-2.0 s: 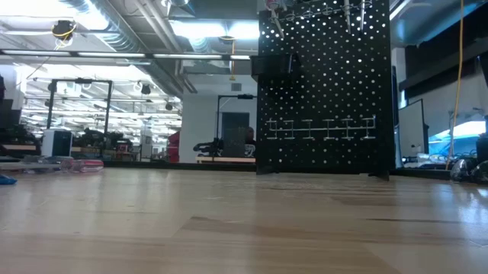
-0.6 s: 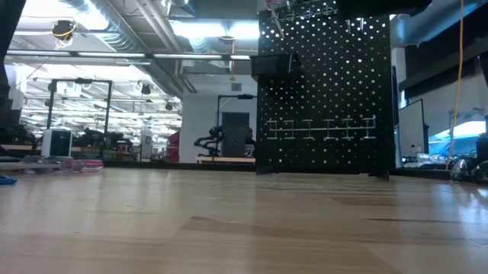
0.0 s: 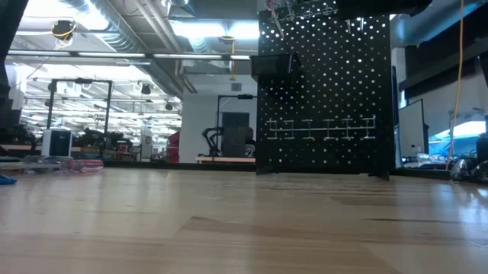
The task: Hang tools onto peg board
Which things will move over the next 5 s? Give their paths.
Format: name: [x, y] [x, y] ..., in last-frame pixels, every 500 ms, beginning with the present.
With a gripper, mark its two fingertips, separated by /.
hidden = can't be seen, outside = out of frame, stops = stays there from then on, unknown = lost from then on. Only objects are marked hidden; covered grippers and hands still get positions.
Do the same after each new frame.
robot's right gripper: outside/[336, 2] outside/[336, 3] outside outside outside outside outside outside outside outside outside

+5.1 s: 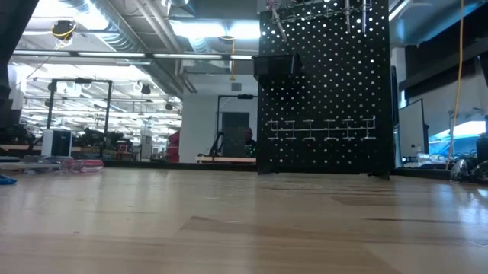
black-handled screwdriver: hidden hidden [292, 2] [293, 8] [292, 11] [291, 15] stops
robot's left gripper: outside outside outside outside outside outside outside outside [241, 7]/[251, 3] outside outside

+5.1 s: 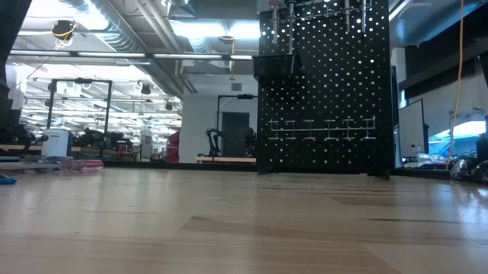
red clear-handled screwdriver: [61, 165] [61, 165] [61, 165] [61, 165] [61, 165] [65, 165] [70, 164] [75, 164] [86, 165] [99, 167] [107, 168]
robot's left gripper: outside outside [142, 29]/[144, 18] [92, 94]/[98, 91] [51, 126]/[62, 129] [41, 133]/[52, 138] [36, 149]/[45, 153] [53, 164]/[62, 166] [52, 154]/[64, 156] [45, 148]/[58, 154] [42, 157]/[54, 165]
robot's right gripper: outside outside outside [299, 44]/[299, 44] [284, 89]/[285, 89] stops

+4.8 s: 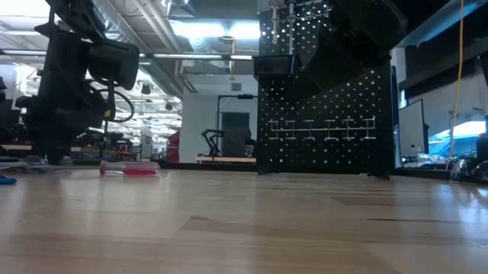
blue clear-handled screwdriver: [37, 162] [40, 162] [45, 162] [49, 162] [56, 161] [65, 155] [109, 108] [149, 64] hidden hidden hidden
robot's left gripper: [44, 155]/[56, 163] [41, 157]/[52, 165] [46, 154]/[60, 163] [41, 162]/[56, 171] [49, 162]/[60, 171] [57, 164]/[61, 167] [110, 119]/[115, 119] [186, 23]/[186, 16] outside outside outside
robot's right gripper: [284, 87]/[284, 87] [284, 87]/[284, 87] [284, 87]/[284, 87] [284, 87]/[285, 87] [284, 87]/[285, 87] [284, 87]/[285, 87] [284, 89]/[284, 89] [278, 96]/[284, 97] outside outside outside

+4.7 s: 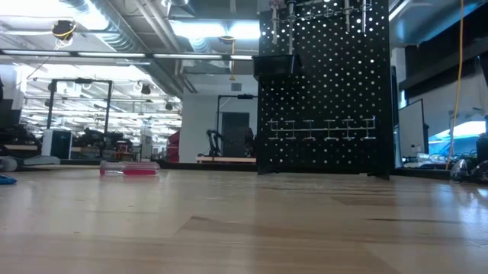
blue clear-handled screwdriver: hidden [230, 6] [228, 6] hidden hidden hidden hidden hidden hidden hidden [309, 5]

